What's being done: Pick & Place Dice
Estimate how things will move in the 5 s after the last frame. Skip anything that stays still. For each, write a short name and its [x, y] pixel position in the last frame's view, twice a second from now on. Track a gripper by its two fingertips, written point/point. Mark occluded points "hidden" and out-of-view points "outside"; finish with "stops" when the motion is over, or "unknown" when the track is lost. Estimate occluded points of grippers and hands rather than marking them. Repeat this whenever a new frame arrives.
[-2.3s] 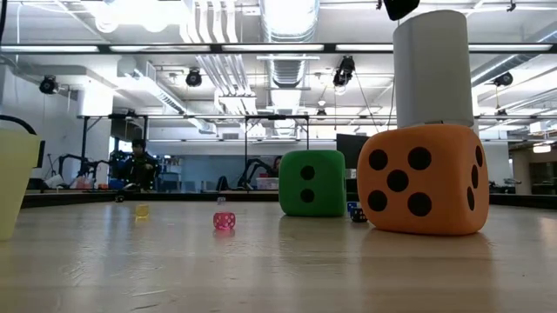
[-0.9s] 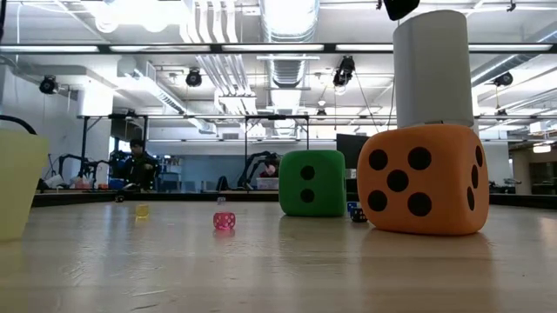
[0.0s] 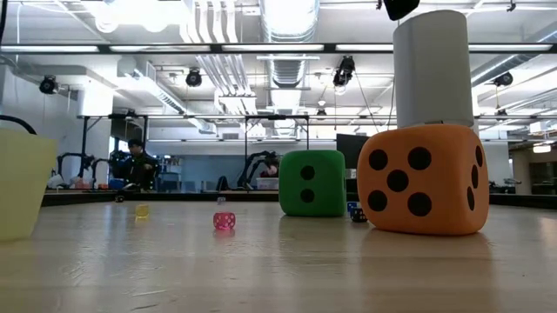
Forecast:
pale yellow plastic bin: [24, 183] [21, 183] [18, 182] [14, 182] [11, 182] [10, 182] [10, 182] [12, 182] stops

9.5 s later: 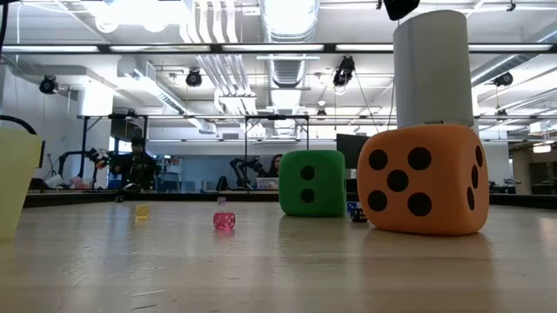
large green foam die: [312, 183] [312, 183] [312, 183] [312, 183] [312, 183] [312, 183] [312, 183] [312, 183] [312, 183] [295, 183] [250, 183]
robot's left gripper: outside outside outside [124, 69]/[79, 10] [161, 43]/outside [167, 35]/outside stops
robot's right gripper: outside outside outside outside outside outside [374, 22]/[374, 22] [337, 110]/[337, 110] [359, 147]/[359, 147] [339, 170]/[339, 170] [283, 169]/[283, 169]

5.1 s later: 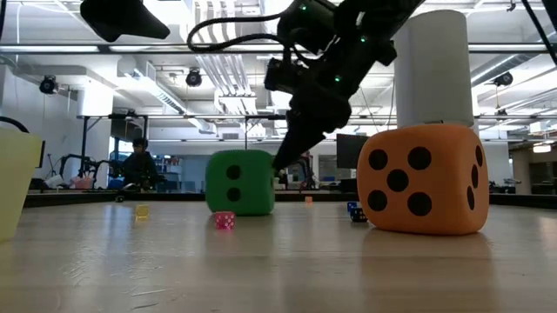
robot's left gripper: [168, 33]/outside [167, 36]/outside [166, 36]/outside [167, 36]/outside [168, 37]/outside [185, 39]/outside [222, 82]/[207, 59] [241, 77]/[229, 57] [253, 119]/[244, 111] [249, 144]/[241, 139] [239, 156]/[231, 153]
robot's right gripper: [277, 168]/[277, 168] [306, 118]/[306, 118] [359, 56]/[359, 56] [362, 51]/[362, 51] [358, 54]/[355, 57] [361, 51]/[353, 59] [364, 54]/[355, 63] stops

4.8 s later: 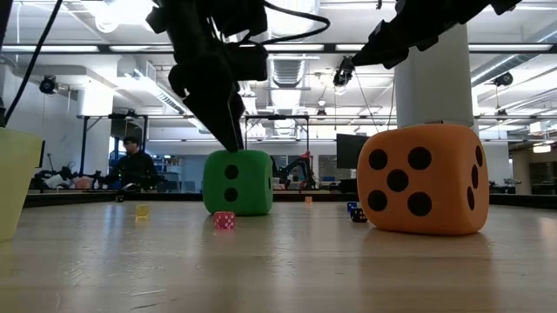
robot's left gripper: [240, 153]/[232, 149] [238, 155]/[229, 151] [240, 148]/[229, 140] [243, 147]/[232, 142] [240, 155]/[229, 152] [240, 152]/[226, 148] [243, 135]/[230, 126] [249, 133]/[234, 125] [244, 137]/[228, 131] [240, 150]/[227, 146] [241, 149]/[228, 145]

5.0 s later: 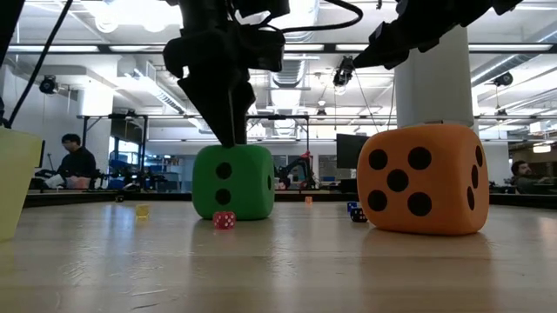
large green foam die: [233, 182] [233, 182] [233, 182] [233, 181] [233, 180] [237, 180] stops
robot's left gripper: [241, 149]/[228, 145] [241, 145]/[228, 140] [242, 145]/[230, 139] [240, 148]/[227, 141] [239, 152]/[224, 147] [239, 150]/[225, 146] [246, 141]/[241, 132] [237, 152]/[237, 145] [239, 150]/[232, 139] [236, 148]/[227, 137] [248, 135]/[246, 122]

